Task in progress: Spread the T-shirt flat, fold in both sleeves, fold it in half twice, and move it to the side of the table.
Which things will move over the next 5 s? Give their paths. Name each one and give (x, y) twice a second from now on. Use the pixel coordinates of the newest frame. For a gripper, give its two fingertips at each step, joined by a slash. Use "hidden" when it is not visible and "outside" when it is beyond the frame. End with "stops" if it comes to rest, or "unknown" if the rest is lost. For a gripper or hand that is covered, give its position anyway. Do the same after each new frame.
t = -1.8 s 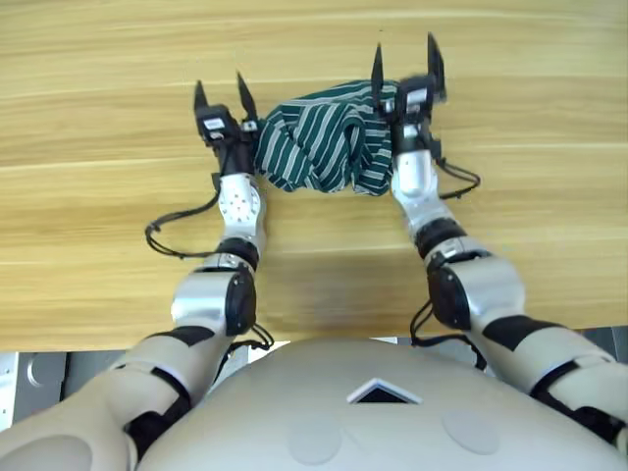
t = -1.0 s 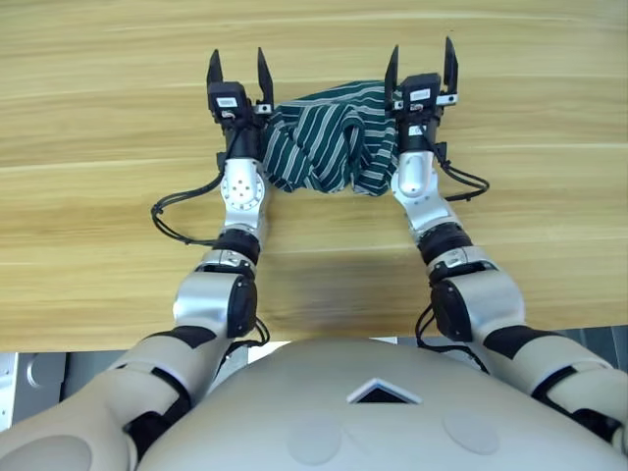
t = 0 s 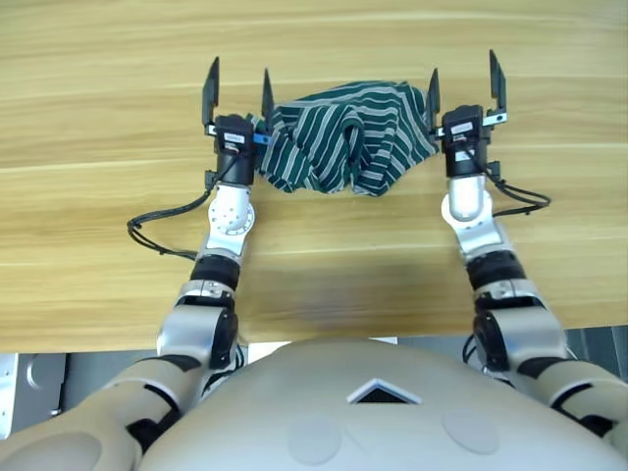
green striped T-shirt: (341, 137) (340, 139) (339, 139) (339, 139) (338, 138) (334, 138) (330, 138) (328, 139) (327, 140) (323, 147) (312, 161)
left gripper: (218, 56)/(266, 68) (281, 150)/(302, 181) (295, 172)/(308, 204) (294, 166)/(307, 199) (293, 156)/(305, 189) (295, 137)/(298, 165) (298, 118)/(292, 142) (295, 103)/(292, 138) (291, 85)/(294, 133) (282, 67)/(285, 114) (257, 106)/(267, 148)
right gripper: (436, 68)/(492, 49) (399, 186)/(418, 154) (388, 182)/(396, 145) (388, 171)/(393, 148) (388, 164)/(391, 156) (378, 156)/(381, 149) (369, 148)/(372, 141) (368, 145)/(371, 139) (369, 145)/(372, 139) (369, 165)/(373, 158) (369, 189)/(372, 182)

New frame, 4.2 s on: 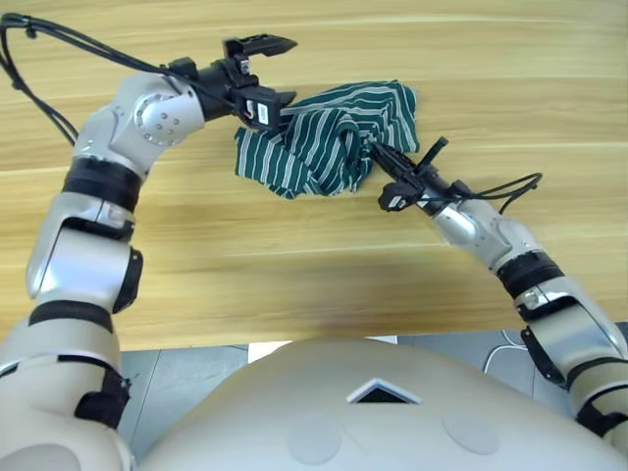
green striped T-shirt: (329, 139) (319, 153) (308, 166) (302, 172) (306, 171) (306, 171) (305, 170) (307, 168) (368, 193) (350, 52) (331, 26)
left gripper: (297, 44)/(296, 93) (272, 83)/(278, 128) (247, 121)/(260, 162) (204, 127)/(224, 165) (249, 192)/(257, 225) (261, 196)/(263, 222) (263, 195)/(262, 209) (265, 185)/(263, 193) (215, 121)/(218, 129) outside outside
right gripper: (370, 150)/(374, 143) (369, 174)/(373, 167) (368, 198)/(372, 192) (391, 197)/(394, 191) (402, 197)/(405, 191) (400, 196)/(403, 190) (398, 193)/(402, 187) (397, 192)/(401, 185) (540, 143)/(552, 136) outside outside

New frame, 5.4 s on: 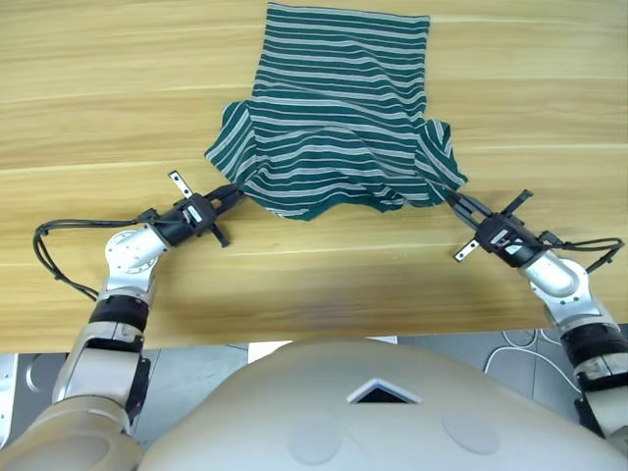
green striped T-shirt: (339, 120) (339, 128) (340, 123) (341, 153) (341, 174) stops
left gripper: (241, 184)/(244, 189) (225, 206)/(240, 225) (288, 173)/(289, 194) (308, 202)/(305, 224) (282, 217)/(283, 238) (242, 196)/(250, 216) (203, 174)/(217, 193) (195, 179)/(211, 198) (209, 203)/(222, 222) (220, 215)/(230, 235) (220, 182)/(227, 206)
right gripper: (444, 196)/(449, 190) (448, 220)/(465, 203) (465, 159)/(489, 139) (444, 151)/(462, 129) (429, 163)/(441, 141) (434, 163)/(447, 143) (439, 164)/(453, 145) (447, 141)/(466, 120) (459, 101)/(485, 77) (467, 73)/(498, 47) (465, 89)/(493, 66)

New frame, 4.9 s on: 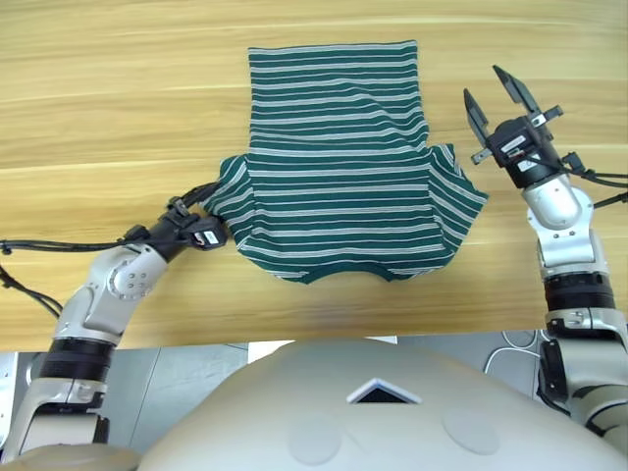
left gripper: (222, 183)/(229, 209) (214, 180)/(219, 196) (207, 177)/(209, 184) (216, 172)/(218, 178) (240, 148)/(242, 155) (278, 160)/(282, 172) (294, 144)/(303, 164) (258, 96)/(275, 118) (250, 101)/(268, 121) (257, 114)/(272, 134) (264, 127)/(277, 147)
right gripper: (465, 88)/(494, 65) (464, 92)/(492, 69) (463, 95)/(491, 74) (461, 99)/(489, 79) (464, 101)/(491, 80) (464, 110)/(490, 89) (473, 156)/(493, 135) (487, 218)/(498, 200) (479, 196)/(491, 178) (473, 183)/(482, 170) (468, 169)/(473, 162)

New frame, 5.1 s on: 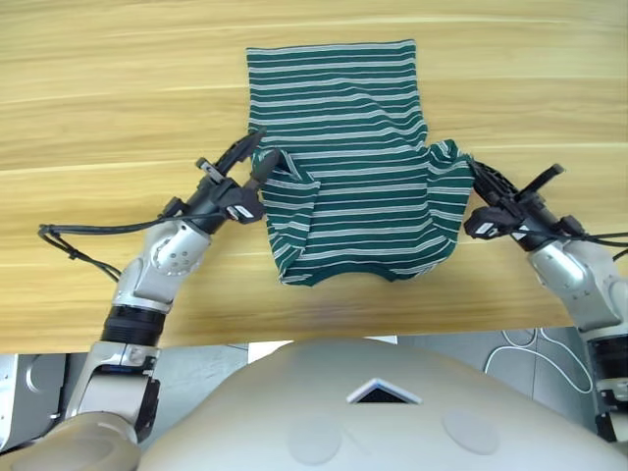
green striped T-shirt: (348, 164) (341, 162) (339, 161) (339, 161) (339, 161) (338, 161) (337, 160) (330, 162) (319, 145) (319, 126) (316, 116)
left gripper: (266, 130)/(278, 150) (288, 153)/(298, 172) (295, 164)/(304, 182) (264, 229)/(267, 254) (268, 252)/(268, 279) (291, 252)/(289, 276) (291, 254)/(289, 268) (283, 251)/(283, 257) (263, 166)/(266, 175) (251, 103)/(254, 110) (229, 65)/(236, 73)
right gripper: (467, 167)/(471, 160) (419, 173)/(423, 168) (395, 190)/(402, 173) (423, 233)/(428, 209) (428, 258)/(429, 230) (420, 263)/(416, 236) (412, 257)/(410, 243) (414, 248)/(413, 241) (410, 186)/(413, 178) (396, 101)/(400, 94) (355, 76)/(359, 65)

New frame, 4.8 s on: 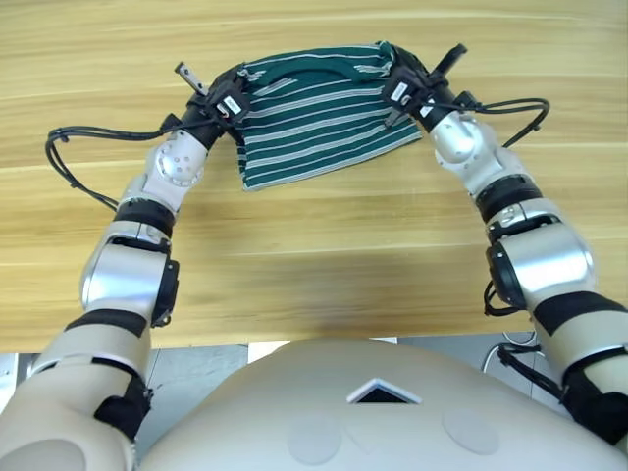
green striped T-shirt: (319, 115) (311, 117) (313, 127) (331, 147) (348, 167) (298, 178) (308, 185) (317, 192) (321, 194) (319, 194) (318, 205)
left gripper: (243, 65)/(247, 71) (207, 66)/(220, 76) (212, 78)/(227, 92) (281, 105)/(286, 124) (349, 132)/(345, 157) (289, 145)/(296, 169) (285, 185)/(288, 213) (281, 225)/(279, 258) (286, 247)/(282, 276) (290, 258)/(287, 273) (287, 276)/(285, 284)
right gripper: (388, 50)/(392, 44) (306, 116)/(308, 96) (288, 144)/(295, 116) (364, 115)/(387, 89) (440, 86)/(480, 61) (374, 164)/(395, 136) (385, 201)/(395, 175) (396, 238)/(395, 213) (396, 258)/(392, 238) (390, 258)/(387, 247) (390, 258)/(388, 250)

